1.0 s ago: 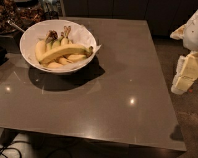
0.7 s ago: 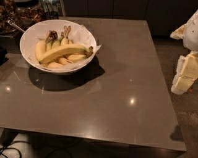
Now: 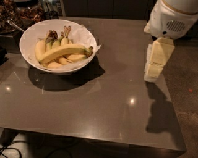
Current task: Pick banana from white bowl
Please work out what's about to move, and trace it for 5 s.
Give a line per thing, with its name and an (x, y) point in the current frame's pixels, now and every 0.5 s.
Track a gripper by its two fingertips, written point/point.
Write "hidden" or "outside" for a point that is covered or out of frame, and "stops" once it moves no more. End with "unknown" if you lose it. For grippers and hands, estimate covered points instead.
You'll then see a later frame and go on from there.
robot gripper: (150, 80)/(148, 72) (124, 69)/(123, 61) (112, 66)/(111, 58) (102, 62)/(101, 54) (82, 56)/(82, 48) (71, 51)/(70, 43) (63, 48)/(64, 41) (63, 51)/(64, 42) (65, 54)/(65, 45) (65, 57)/(65, 46) (66, 60)/(66, 48)

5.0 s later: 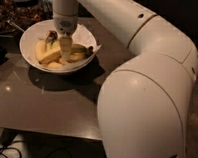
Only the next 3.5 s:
long yellow banana: (64, 51) (64, 51) (64, 52) (65, 52) (65, 52) (63, 51) (63, 53) (63, 56)
robot gripper: (66, 60)/(66, 48) (67, 59)/(67, 49) (68, 57)/(68, 50) (69, 56)/(69, 50) (70, 56)/(70, 49) (68, 55)/(68, 48) (68, 58)/(68, 50) (69, 62)/(69, 53)

